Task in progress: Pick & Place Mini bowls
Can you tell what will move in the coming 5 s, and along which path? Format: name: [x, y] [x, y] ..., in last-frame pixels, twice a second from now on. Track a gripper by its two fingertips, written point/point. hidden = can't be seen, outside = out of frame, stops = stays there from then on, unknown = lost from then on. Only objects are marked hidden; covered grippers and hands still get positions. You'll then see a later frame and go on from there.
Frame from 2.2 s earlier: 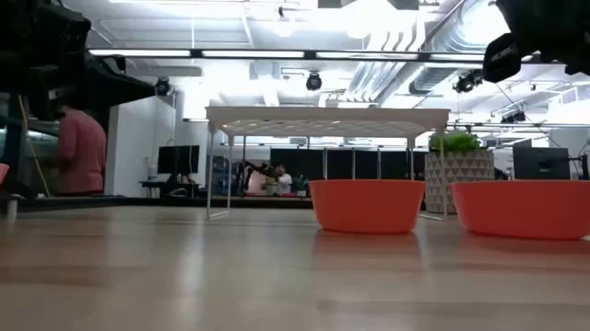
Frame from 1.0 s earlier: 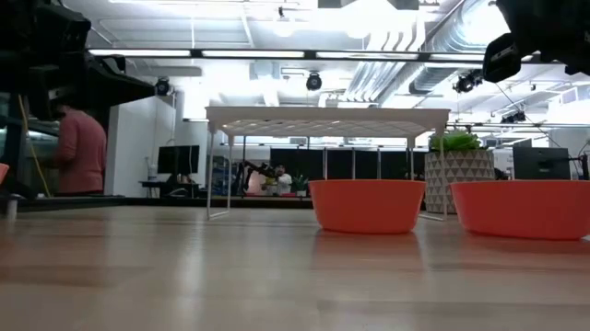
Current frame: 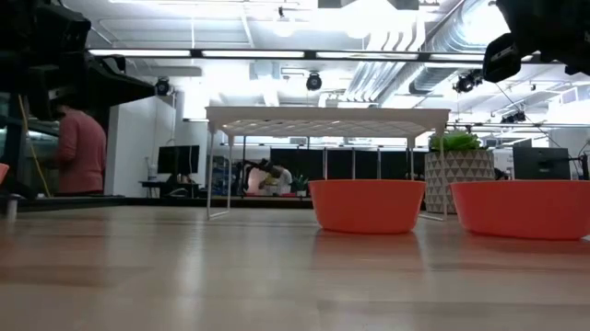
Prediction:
robot's left gripper: [151, 80]/[150, 80] [151, 80]/[151, 80] [145, 55]/[145, 55] [146, 29]/[144, 28] [128, 32]/[111, 23] [51, 47]/[19, 22] outside outside outside outside outside

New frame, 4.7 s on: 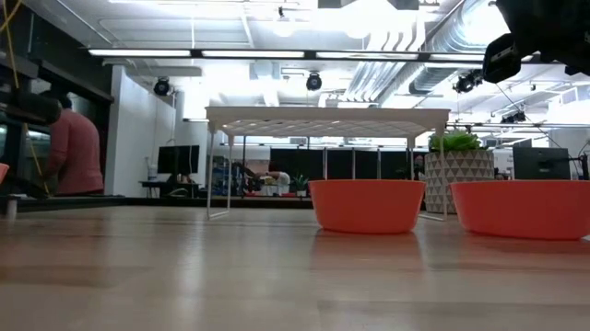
green bowl: hidden hidden hidden hidden hidden [18, 70] [133, 45] [219, 37] [259, 72] [272, 85] [271, 87]
robot's left gripper: outside outside outside outside outside [16, 77]/[15, 76] [168, 59]/[167, 59] [230, 44]/[230, 44] [257, 73]/[257, 73] [268, 88]/[268, 87] [268, 89]/[268, 89]

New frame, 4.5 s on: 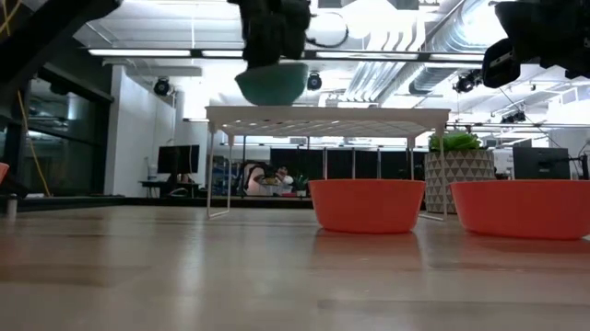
robot's left gripper: [268, 88]/[268, 87] [268, 89]/[268, 89] [258, 102]/[258, 102] [256, 106]/[258, 102] [264, 93]/[265, 89] [267, 47]/[268, 42] [242, 1]/outside [134, 1]/outside outside outside outside

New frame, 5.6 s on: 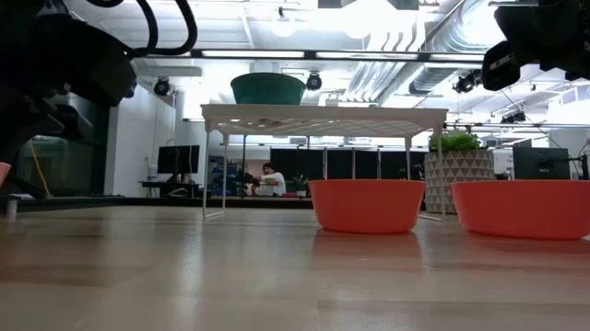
red bowl: [0, 179] [2, 194] [1, 184] [66, 81] [197, 34] [273, 8] [258, 12] [230, 23] [228, 27] [200, 26] [208, 22]
robot's left gripper: outside outside outside [95, 92]/[95, 91] [252, 3]/[252, 3] [256, 13]/[256, 13] [242, 16]/[242, 16] [220, 36]/[220, 36] [221, 38]/[221, 38] [203, 38]/[203, 38] [210, 35]/[210, 35]
robot's right gripper: [496, 12]/[496, 12] [497, 12]/[496, 12] [496, 12]/[496, 12] [496, 12]/[496, 12] [492, 6]/[492, 6] outside outside outside outside outside outside

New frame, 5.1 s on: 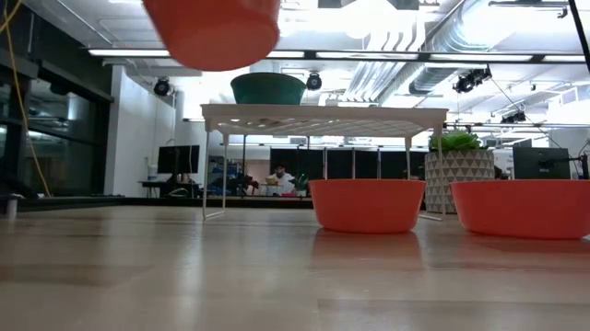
red bowl: [212, 21] [247, 12] [256, 8] [255, 9] [266, 11] [275, 10] [282, 2] [294, 6] [328, 26] [355, 44] [379, 61]
robot's left gripper: [220, 32]/[220, 32] [249, 21]/[249, 21] [260, 15]/[260, 15] [264, 14]/[264, 14] [269, 16]/[269, 12] [278, 5]/outside outside outside [257, 13]/outside outside outside
robot's right gripper: outside outside outside outside outside outside outside outside outside [373, 0]/[373, 0] [402, 33]/[402, 33]

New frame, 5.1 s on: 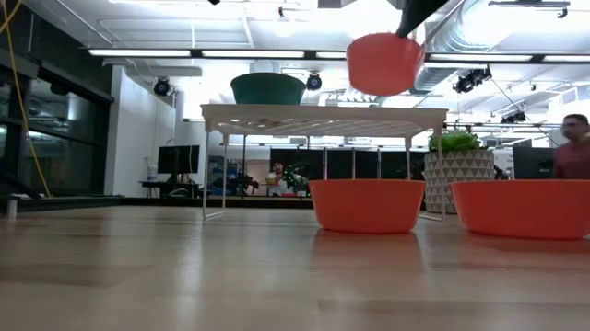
red bowl: [384, 64] [372, 96] [366, 99] [378, 95] [374, 106] stops
robot's left gripper: outside outside outside outside outside outside [184, 0]/outside [164, 52]/[163, 40] [136, 80]/[140, 70] [130, 113]/[133, 103] [130, 113]/[121, 121]
robot's right gripper: [397, 40]/[397, 40] [386, 80]/[386, 80] [382, 86]/[382, 86] [393, 105]/[393, 105] [381, 76]/[381, 76] [378, 69]/[378, 69] [414, 16]/[407, 21] [483, 8]/[472, 21] [493, 21]/[481, 33] [495, 24]/[484, 35] [498, 23]/[487, 36]

